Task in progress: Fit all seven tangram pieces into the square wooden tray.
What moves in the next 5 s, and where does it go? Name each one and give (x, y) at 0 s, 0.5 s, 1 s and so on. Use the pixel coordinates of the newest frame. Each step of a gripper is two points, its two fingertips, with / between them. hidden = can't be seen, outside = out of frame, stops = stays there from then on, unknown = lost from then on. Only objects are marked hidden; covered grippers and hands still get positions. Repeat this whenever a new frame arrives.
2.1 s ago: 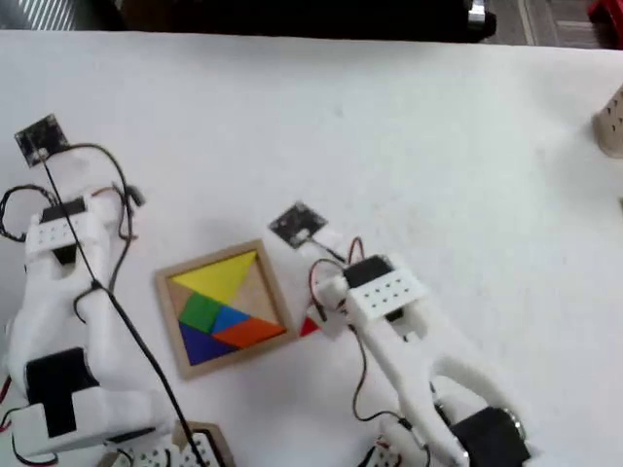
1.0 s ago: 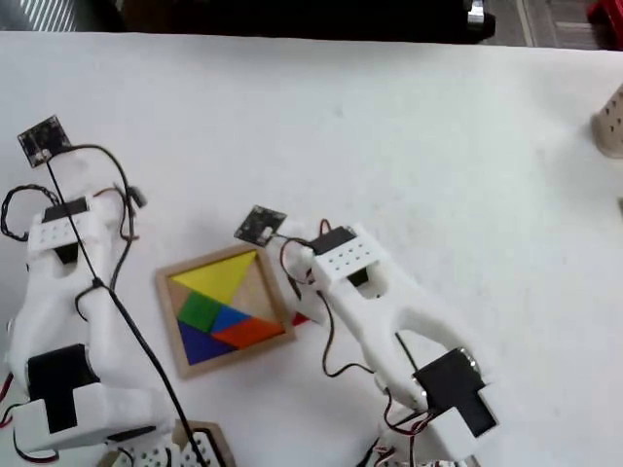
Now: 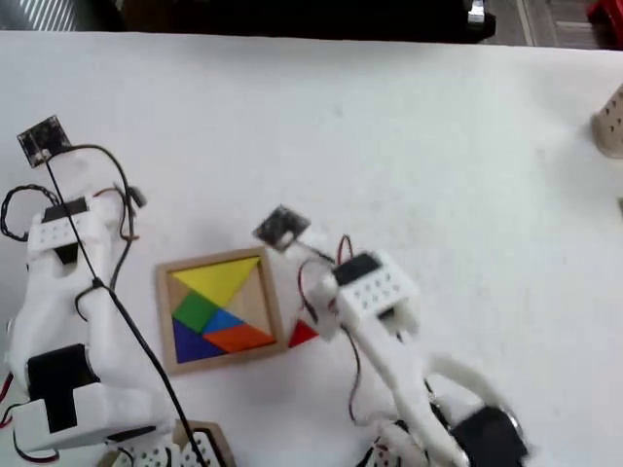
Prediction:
red triangle piece: (319, 309) (322, 312) hidden hidden hidden (366, 262) (355, 268) (352, 270) stops
right gripper: (326, 326)/(344, 311) (317, 356)/(331, 337) (336, 307)/(355, 293) (357, 293)/(378, 283) (379, 279)/(401, 273) (394, 273)/(418, 270) (378, 286)/(402, 281) (358, 288)/(379, 276) (347, 281)/(370, 267) (342, 281)/(367, 263) (340, 282)/(363, 263)

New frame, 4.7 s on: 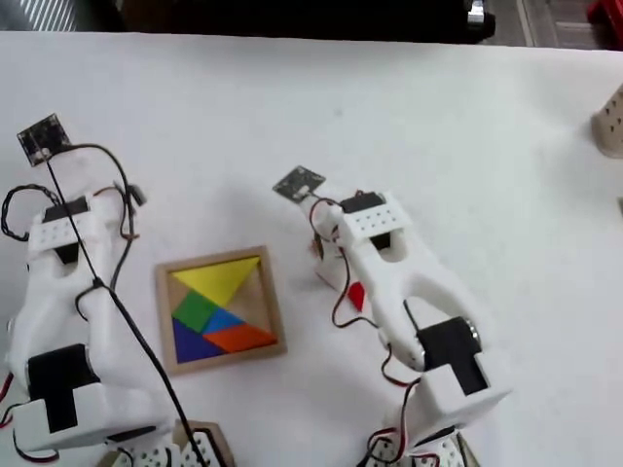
red triangle piece: (349, 269) (349, 268) (357, 285) (373, 313) (385, 331) (385, 331) (384, 332) (371, 328) (340, 316) (310, 306) (281, 304)
right gripper: (342, 282)/(366, 264) (340, 281)/(361, 263) (338, 280)/(354, 268) (344, 285)/(360, 275) (362, 310)/(383, 299) (374, 339)/(399, 325) (371, 340)/(392, 327) (357, 332)/(372, 323) (331, 321)/(344, 312) (305, 311)/(316, 302) (275, 309)/(286, 300)

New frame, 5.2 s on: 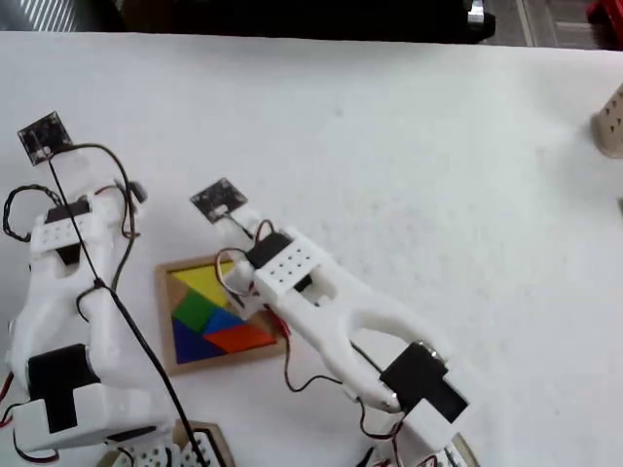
red triangle piece: (269, 304) (263, 299) (262, 299) (262, 299) (262, 299) (252, 305) (240, 313) (241, 317) (255, 322) (255, 322) (249, 310)
left gripper: (102, 236)/(118, 233) (102, 236)/(118, 233) (102, 236)/(118, 233) (102, 236)/(118, 233) (102, 236)/(118, 233) (123, 244)/(138, 242) (149, 253)/(164, 255) (226, 286)/(238, 295) (230, 288)/(242, 295) (254, 339)/(263, 350) (255, 331)/(265, 342)
right gripper: (263, 308)/(274, 299) (261, 311)/(279, 293) (290, 300)/(310, 285) (299, 296)/(319, 281) (301, 293)/(321, 278) (310, 284)/(332, 272) (326, 272)/(349, 263) (338, 266)/(361, 257) (338, 266)/(361, 257) (338, 266)/(361, 257) (350, 259)/(374, 251)

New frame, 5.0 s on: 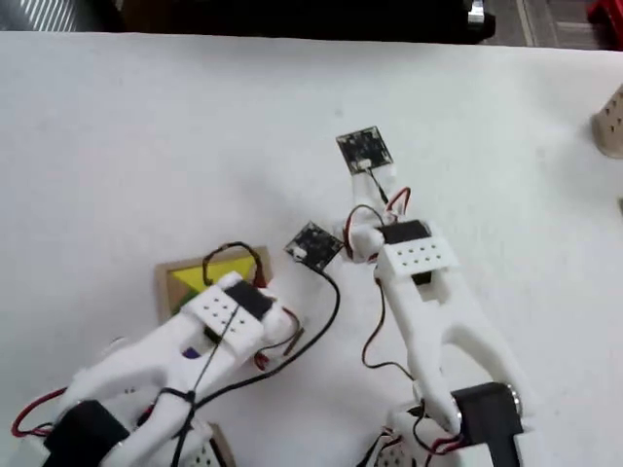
red triangle piece: (249, 310) (250, 312) (251, 309) (251, 307) (251, 303) (252, 300) stops
orange parallelogram piece: hidden (239, 338) (239, 338) (239, 338) (236, 342) hidden hidden (214, 338) (209, 327) (226, 331) (243, 335)
left gripper: (255, 331)/(265, 342) (250, 319)/(260, 330) (246, 324)/(255, 335) (241, 330)/(251, 340) (238, 331)/(248, 340) (237, 337)/(247, 347) (227, 338)/(238, 347) (210, 331)/(222, 338) (170, 337)/(183, 340) (177, 337)/(189, 340) (189, 334)/(201, 339)
right gripper: (350, 259)/(374, 251) (341, 260)/(364, 252) (341, 260)/(364, 252) (341, 260)/(364, 252) (341, 260)/(364, 252) (341, 260)/(364, 252) (340, 260)/(363, 252) (338, 260)/(361, 251) (340, 258)/(363, 250) (349, 252)/(372, 245) (350, 253)/(373, 246)

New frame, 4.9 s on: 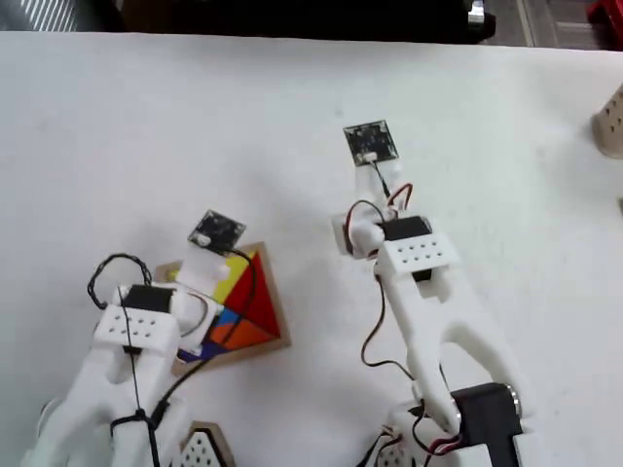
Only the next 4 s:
left gripper: (190, 335)/(202, 340) (184, 334)/(196, 338) (177, 333)/(190, 336) (172, 333)/(185, 336) (173, 338)/(186, 341) (174, 344)/(186, 347) stops
right gripper: (349, 252)/(372, 245) (355, 255)/(379, 249) (362, 258)/(386, 252) (371, 265)/(394, 261) (386, 293)/(408, 291) (402, 320)/(422, 322) (413, 344)/(431, 348) (409, 349)/(423, 350) (407, 349)/(421, 350)

